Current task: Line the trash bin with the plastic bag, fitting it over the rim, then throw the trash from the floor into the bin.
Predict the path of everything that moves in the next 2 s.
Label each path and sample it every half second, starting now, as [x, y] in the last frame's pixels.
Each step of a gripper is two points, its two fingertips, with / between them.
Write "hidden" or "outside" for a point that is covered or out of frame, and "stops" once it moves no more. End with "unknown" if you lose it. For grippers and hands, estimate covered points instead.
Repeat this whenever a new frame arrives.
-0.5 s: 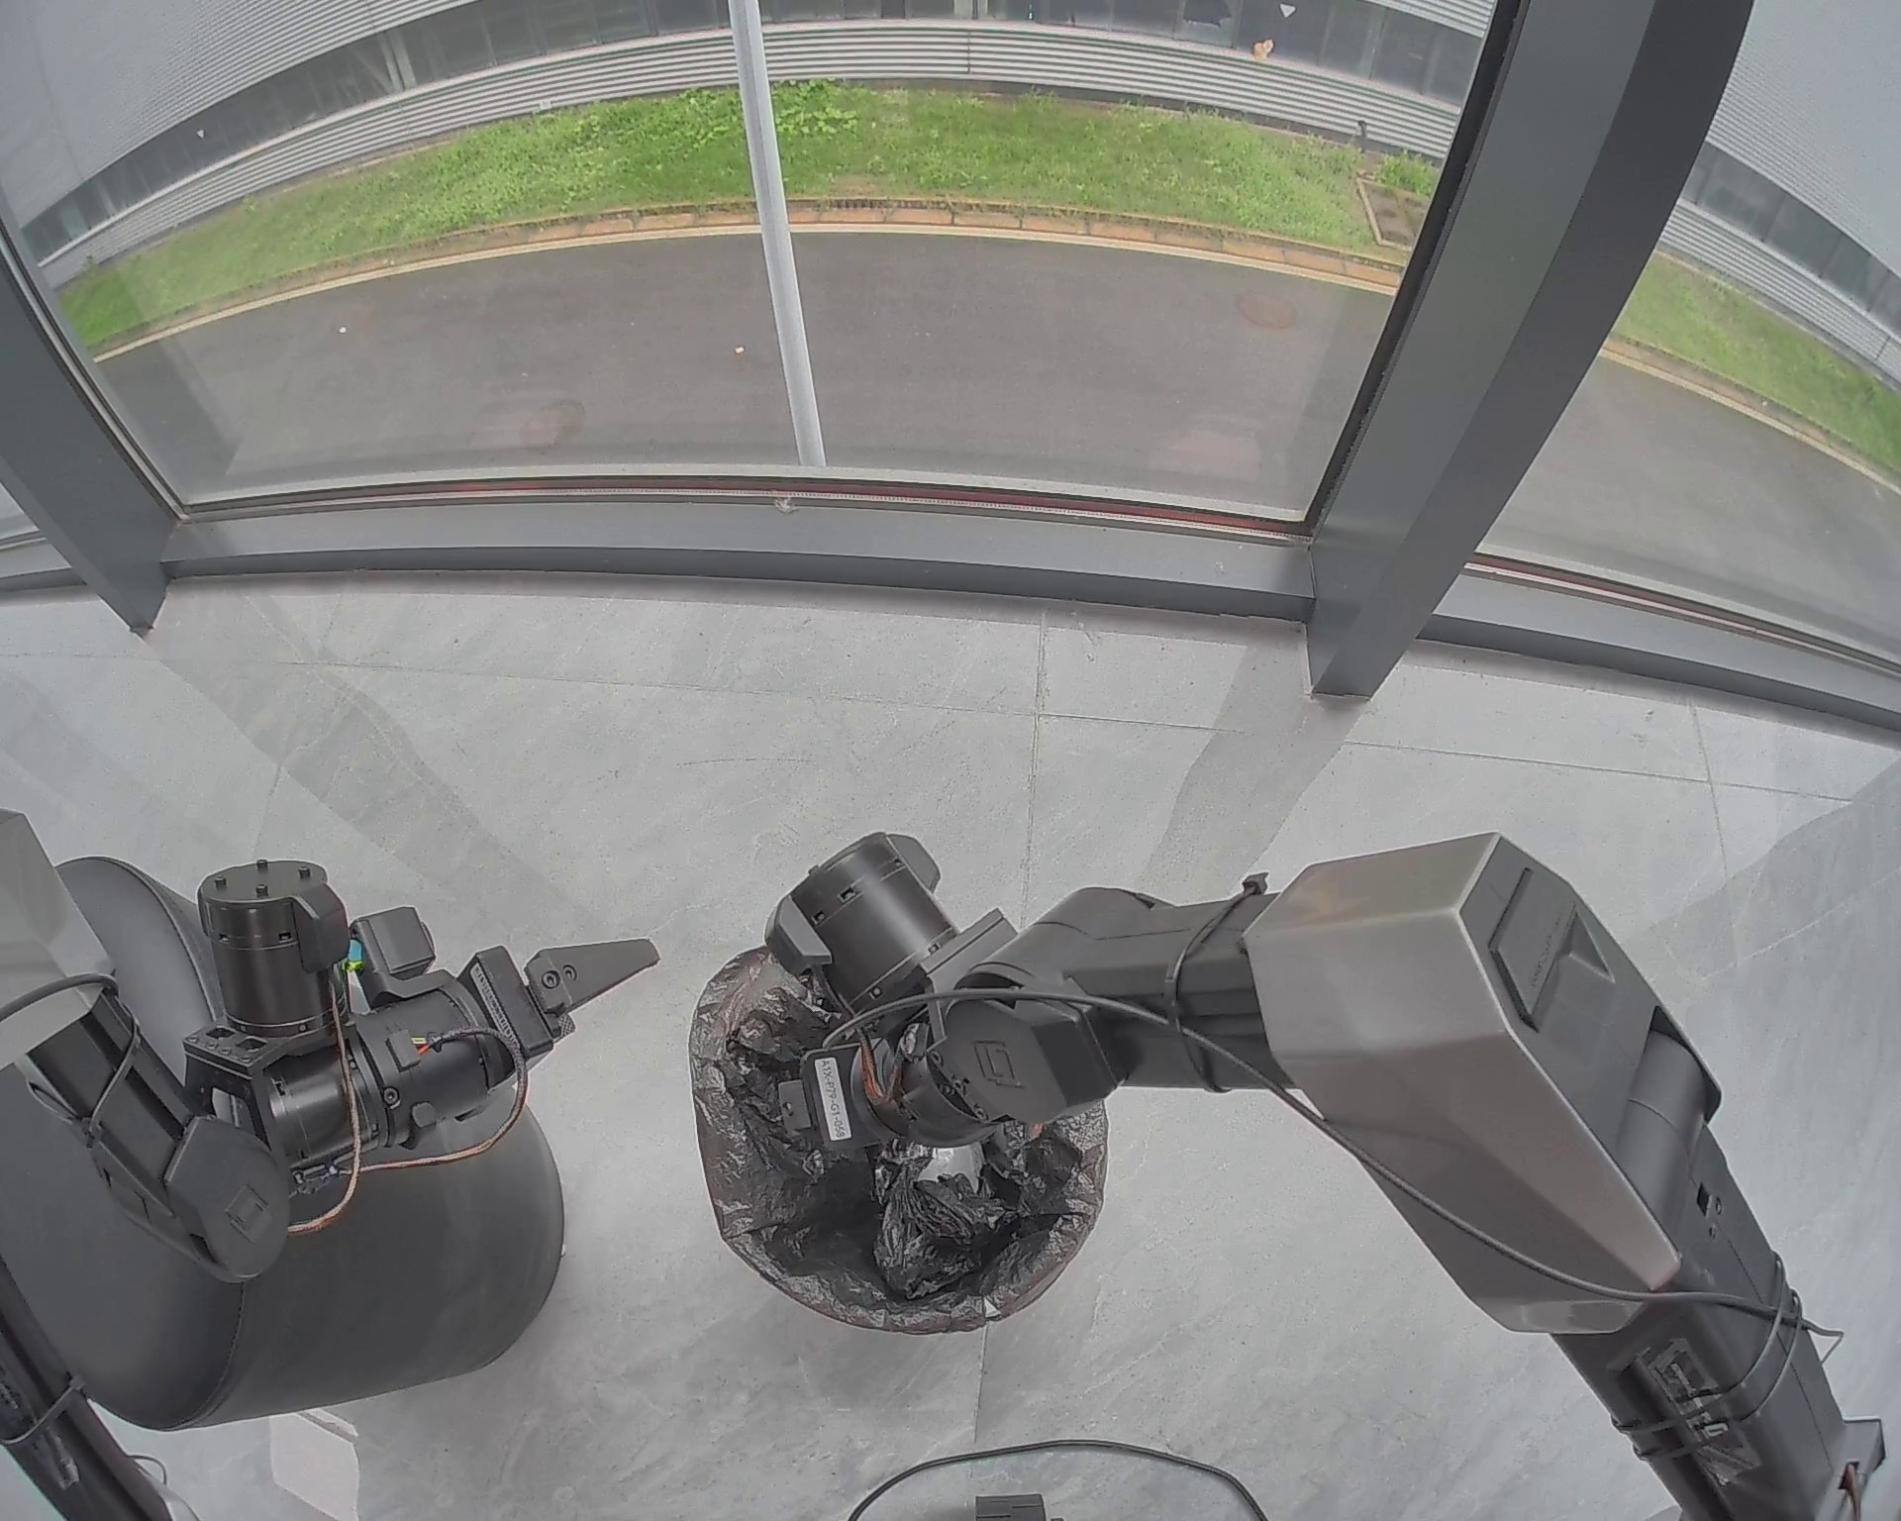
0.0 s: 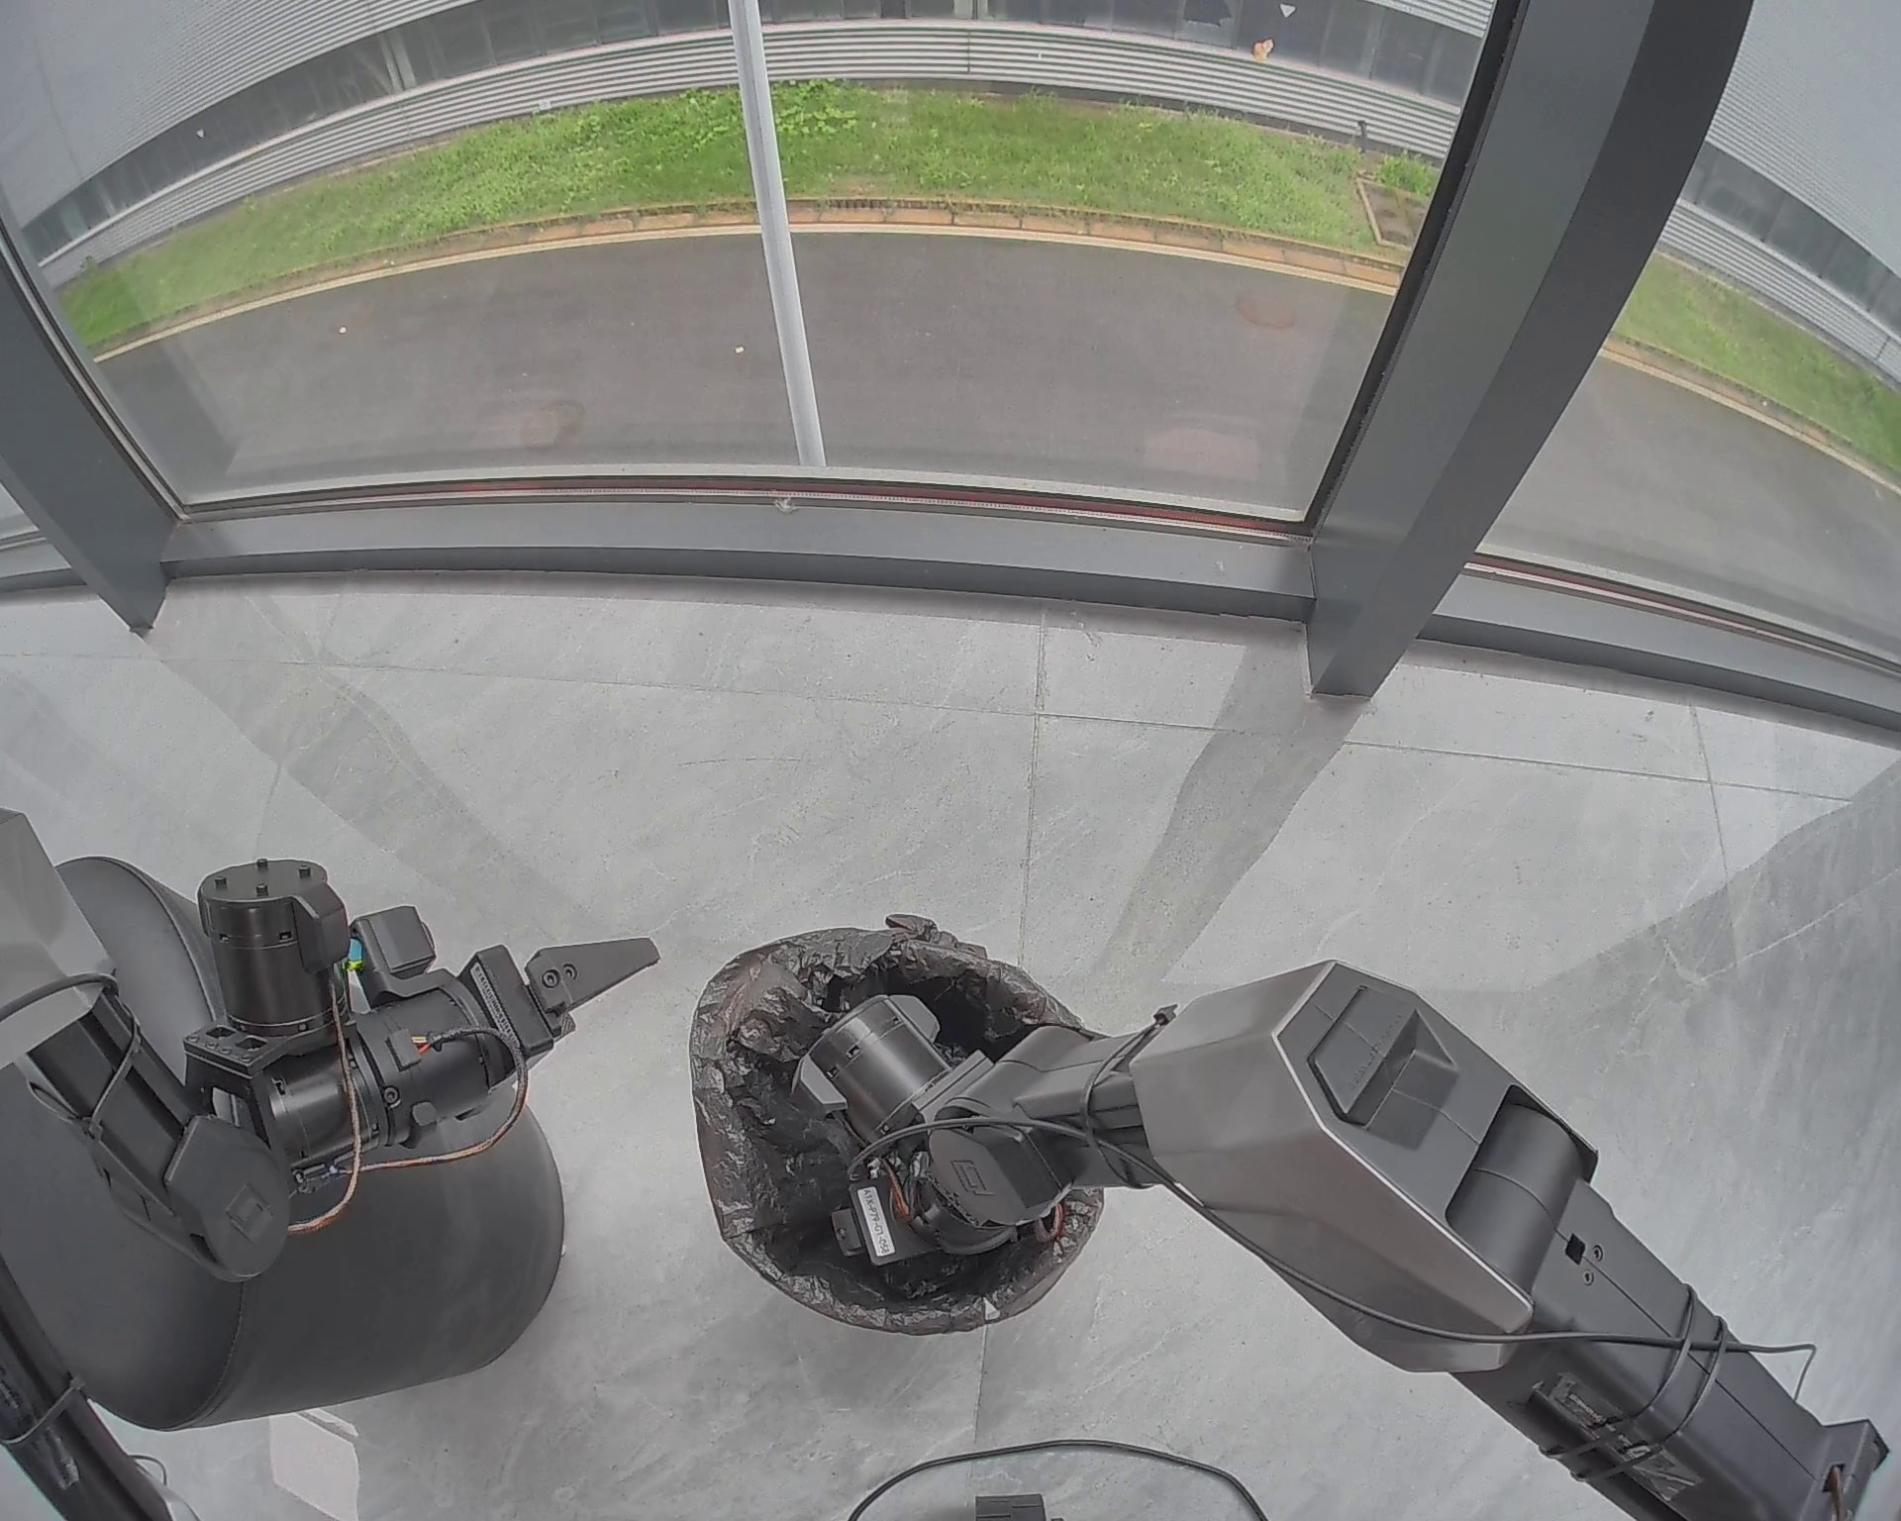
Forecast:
robot's left gripper: [576, 1026]/[652, 957] [574, 1021]/[649, 951] [439, 963]/[528, 921] [219, 983]/[347, 1017] [99, 1150]/[230, 1238]
robot's right gripper: [863, 1234]/[1000, 1196] [872, 1172]/[1019, 1136] [926, 872]/[1114, 854] [1237, 653]/[1451, 660] [1677, 848]/[1817, 817]

